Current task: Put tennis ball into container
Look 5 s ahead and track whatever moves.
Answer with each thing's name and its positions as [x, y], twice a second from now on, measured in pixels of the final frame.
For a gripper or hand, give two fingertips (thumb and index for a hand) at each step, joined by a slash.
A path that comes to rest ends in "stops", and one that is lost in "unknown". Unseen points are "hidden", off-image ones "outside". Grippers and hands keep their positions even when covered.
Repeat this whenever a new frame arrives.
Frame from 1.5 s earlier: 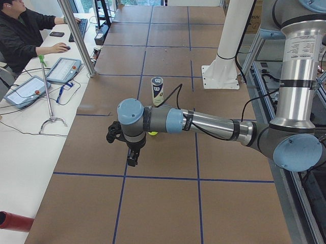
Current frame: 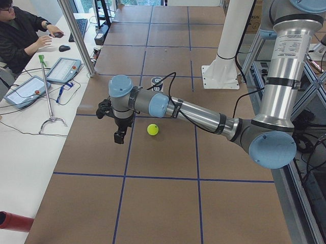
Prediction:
yellow tennis ball: [153, 130] [153, 130] [153, 130] [153, 130] [153, 130] [153, 130] [153, 130] [153, 130] [153, 130] [154, 123] [154, 109]
human hand on the left: [49, 39]/[51, 39] [47, 40]/[50, 40] [45, 42]/[49, 42] [42, 44]/[47, 44] [42, 43]/[47, 44] stops
human hand on the right: [55, 36]/[62, 34] [52, 37]/[57, 38] [49, 39]/[53, 42] [46, 41]/[48, 46] [45, 40]/[47, 45] [45, 39]/[47, 44] [40, 29]/[41, 33] [34, 15]/[33, 17] [28, 1]/[24, 1] [25, 7]/[20, 11] [27, 15]/[23, 18]
robot's left gripper: [122, 143]/[130, 128] [135, 128]/[138, 114] [146, 121]/[146, 109] [146, 129]/[147, 117] [149, 134]/[150, 122] [150, 137]/[152, 125] [151, 136]/[152, 125] [152, 137]/[153, 125] [152, 135]/[153, 127] [153, 129]/[154, 121] [154, 115]/[155, 107]

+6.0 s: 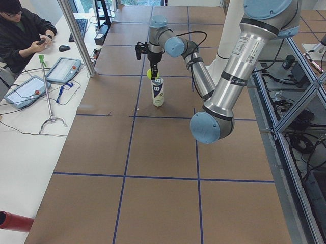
yellow tennis ball: [153, 74] [155, 73] [156, 73] [156, 75] [156, 76] [157, 79] [157, 84] stops
robot's left gripper: [152, 81]/[152, 74] [156, 77]/[155, 70] [157, 80]/[156, 73] [156, 81]/[155, 74] [157, 82]/[155, 75] [157, 82]/[156, 73] [156, 81]/[155, 71] [147, 89]/[150, 79] [132, 119]/[138, 107] [138, 163]/[141, 147] [155, 177]/[156, 159]

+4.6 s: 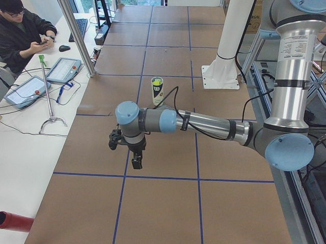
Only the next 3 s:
robot's left gripper: [141, 168]/[144, 151] [156, 177]/[157, 159] [153, 178]/[157, 160] stops

